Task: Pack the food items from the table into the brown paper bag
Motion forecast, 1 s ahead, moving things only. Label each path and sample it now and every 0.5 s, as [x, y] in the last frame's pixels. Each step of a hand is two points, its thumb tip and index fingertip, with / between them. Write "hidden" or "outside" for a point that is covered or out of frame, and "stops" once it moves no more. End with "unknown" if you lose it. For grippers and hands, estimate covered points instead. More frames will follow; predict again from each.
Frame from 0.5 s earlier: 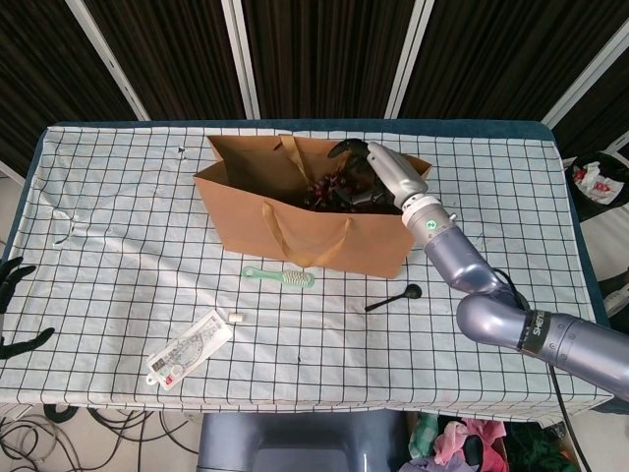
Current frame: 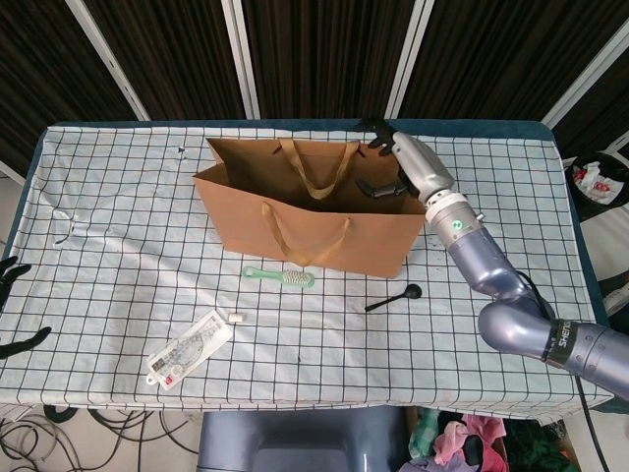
right robot hand: [357, 181]/[353, 127] [452, 206]/[452, 144] [495, 329]/[489, 274]

